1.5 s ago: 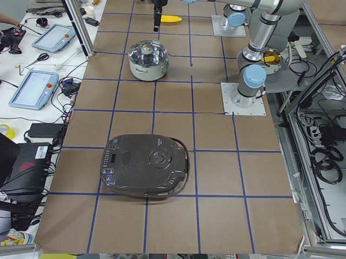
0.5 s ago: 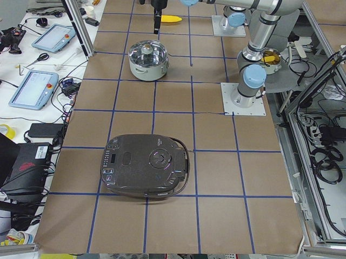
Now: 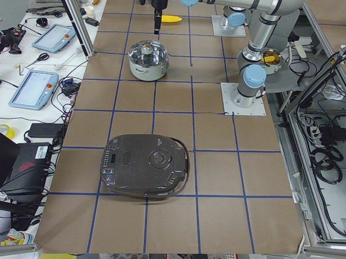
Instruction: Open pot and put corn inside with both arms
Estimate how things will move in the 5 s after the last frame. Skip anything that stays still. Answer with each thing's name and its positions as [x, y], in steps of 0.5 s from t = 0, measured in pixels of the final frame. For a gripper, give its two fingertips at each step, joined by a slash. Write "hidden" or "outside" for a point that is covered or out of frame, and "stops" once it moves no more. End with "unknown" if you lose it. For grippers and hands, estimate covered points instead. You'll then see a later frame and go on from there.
glass pot lid: [148, 52] [148, 52] [148, 52] [148, 52] [148, 52] [148, 52] [148, 52] [147, 52] [147, 50] [147, 62] [146, 77]
robot's left gripper: [156, 35]/[156, 25] [158, 37]/[158, 26] [157, 38]/[156, 27] [148, 41]/[148, 32] [146, 49]/[146, 40] [147, 54]/[147, 45] [147, 54]/[147, 48] [147, 53]/[147, 47] [146, 52]/[146, 47] [143, 46]/[143, 40] [139, 66]/[139, 60]

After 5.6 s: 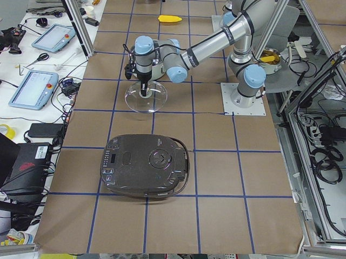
glass pot lid: [146, 96] [150, 104] [153, 109] stops
yellow corn cob: [170, 19] [170, 19] [170, 19] [169, 18] [162, 15] [152, 10] [147, 19] [145, 33] [146, 45] [147, 55] [147, 60]
robot's left gripper: [145, 97]/[145, 91] [150, 107]/[151, 101] [151, 110]/[152, 103] [150, 111]/[151, 100] [145, 88]/[146, 76] [154, 54]/[154, 43] [163, 47]/[163, 36] [165, 42]/[165, 31] [165, 41]/[165, 31] [160, 42]/[160, 32] [159, 41]/[159, 31]
robot's right gripper: [164, 5]/outside [168, 17]/[168, 10] [170, 24]/[169, 17] [169, 25]/[169, 20] [161, 18]/[162, 15] [151, 14]/[152, 11] [143, 24]/[144, 21] [144, 38]/[144, 35] [143, 46]/[143, 43] [145, 50]/[145, 43] [142, 40]/[143, 33]

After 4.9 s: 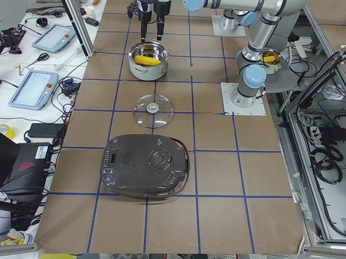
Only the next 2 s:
robot's right gripper: [143, 44]/[144, 36] [141, 14]/[144, 7] [156, 0]/outside outside outside

